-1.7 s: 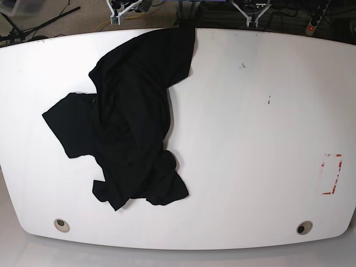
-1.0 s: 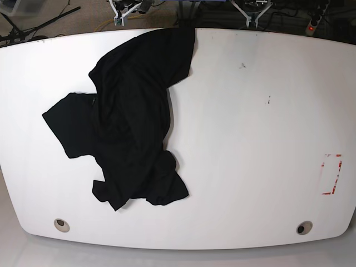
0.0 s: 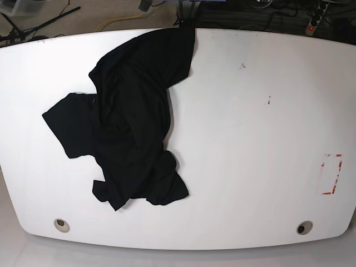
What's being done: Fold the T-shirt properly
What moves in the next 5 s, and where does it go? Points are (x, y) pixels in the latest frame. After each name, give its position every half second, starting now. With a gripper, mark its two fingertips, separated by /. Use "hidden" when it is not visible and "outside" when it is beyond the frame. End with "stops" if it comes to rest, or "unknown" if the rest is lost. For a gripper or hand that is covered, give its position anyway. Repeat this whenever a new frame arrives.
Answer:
robot's left gripper: outside (280, 4)/(266, 1) (299, 40)/(283, 38) (306, 72)/(283, 71) (307, 98)/(282, 98) (289, 123)/(264, 120) (248, 149)/(223, 143) (221, 169)/(198, 165) (199, 172)/(179, 170) (189, 169)/(170, 170) (174, 164)/(173, 164)
robot's right gripper: outside outside (111, 26)/(101, 26) (123, 57)/(104, 54) (117, 74)/(99, 66) (114, 73)/(106, 68) (110, 68)/(109, 68) (108, 66)/(107, 65) stops

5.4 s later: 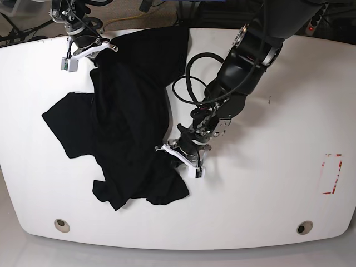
black T-shirt: (127, 116) (127, 116) (127, 116) (127, 116) (127, 117) (131, 117) (141, 118) (160, 116) (171, 113) (174, 113) (174, 112)
robot's left gripper: (174, 170)/(173, 170) (220, 164)/(219, 164) (196, 154)/(183, 154) (180, 164)/(163, 167) (180, 168)/(180, 168) (187, 167)/(187, 167) (215, 151)/(215, 151) (259, 121)/(258, 120) (279, 95)/(276, 95) (294, 120)/(269, 122) (316, 150)/(295, 158)
robot's right gripper: (105, 68)/(104, 67) (104, 70)/(103, 70) (104, 69)/(103, 69) (103, 72)/(102, 71) (103, 71)/(102, 71) (101, 74)/(100, 74) (101, 74)/(100, 74) (101, 74)/(100, 73) (101, 75)/(100, 74) (111, 72)/(110, 71) (112, 70)/(111, 70)

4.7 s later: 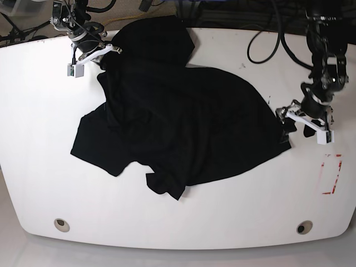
black T-shirt: (174, 112) (174, 112) (174, 112) (174, 112) (175, 112) (176, 110) (177, 107) (178, 113) (179, 133) (186, 157) (187, 197)
robot's left gripper: (306, 143)/(282, 148) (313, 146)/(293, 155) (291, 151)/(271, 156) (272, 150)/(271, 150) (274, 147)/(274, 147) (277, 144)/(277, 144) (283, 136)/(282, 136) (291, 145)/(291, 145) (289, 165)/(289, 165) (296, 203)/(296, 203) (323, 249)/(323, 249)
robot's right gripper: (112, 70)/(111, 70) (112, 70)/(111, 70) (112, 70)/(111, 70) (113, 70)/(112, 70) (124, 73)/(116, 71) (128, 57)/(116, 53) (121, 54)/(121, 54) (100, 73)/(100, 73) (84, 128)/(84, 128) (94, 176)/(93, 176) (80, 236)/(80, 236)

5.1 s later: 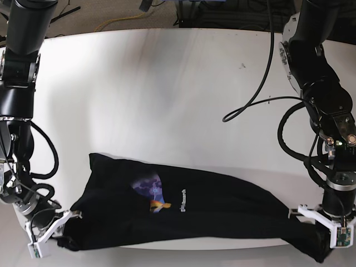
black T-shirt: (186, 206) (197, 234) (174, 185) (167, 141) (172, 121) (173, 118) (175, 143) (192, 178) (197, 227) (194, 212) (186, 185)
robot's left gripper: (329, 260)/(329, 260) outside (317, 221)/(317, 221) (281, 145)/(281, 145) (276, 85)/(275, 85) (287, 102)/(287, 102) (298, 163)/(297, 163) (323, 227)/(323, 227) outside outside (315, 211)/(315, 211)
robot's right gripper: (77, 249)/(76, 249) outside (59, 196)/(59, 196) (77, 122)/(77, 122) (83, 90)/(83, 90) (89, 87)/(89, 87) (82, 146)/(82, 146) (68, 200)/(67, 200) outside (51, 249)/(51, 249) (58, 181)/(57, 181)

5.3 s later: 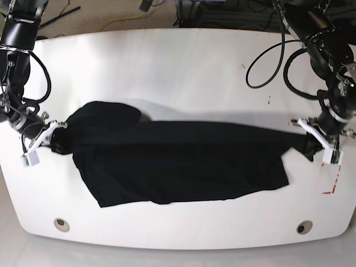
black T-shirt: (177, 157) (185, 135) (191, 122) (197, 109) (197, 107) (199, 106) (201, 105) (203, 104) (204, 111) (203, 124) (201, 130)
robot's left gripper: (308, 158)/(308, 158) (309, 104)/(308, 103) (314, 75)/(314, 75) (317, 78)/(317, 78) (317, 78)/(317, 78) (317, 78)/(317, 78) (318, 80)/(318, 80) (316, 79)/(316, 79) (332, 101)/(332, 101) (328, 130)/(328, 130) (311, 139)/(311, 139)
robot's right gripper: (66, 150)/(65, 150) (77, 103)/(77, 103) (90, 73)/(90, 73) (93, 66)/(93, 66) (99, 65)/(88, 63) (100, 49)/(89, 46) (106, 45)/(101, 43) (106, 42)/(105, 42) (106, 57)/(105, 57) (105, 82)/(104, 82) (101, 102)/(100, 102)

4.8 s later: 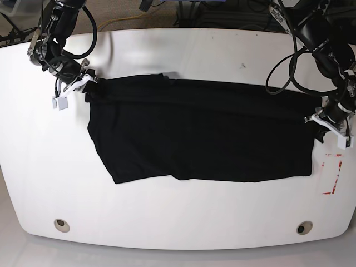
black T-shirt: (201, 130) (201, 130) (200, 131) (199, 131) (199, 131) (199, 131) (199, 131) (199, 132) (199, 133) (199, 128) (199, 113)
robot's left gripper: (319, 139)/(319, 139) (317, 134)/(302, 139) (322, 124)/(306, 127) (312, 125)/(295, 127) (314, 118)/(297, 120) (313, 115)/(296, 116) (320, 120)/(303, 121) (320, 129)/(302, 128) (321, 114)/(304, 114) (312, 110)/(306, 110) (311, 86)/(308, 85)
robot's right gripper: (102, 97)/(101, 97) (99, 112)/(89, 107) (99, 87)/(86, 84) (113, 84)/(99, 83) (121, 100)/(107, 99) (109, 143)/(98, 138) (94, 103)/(80, 102) (99, 90)/(82, 91) (97, 95)/(92, 96) (95, 93)/(93, 93) (89, 72)/(87, 72)

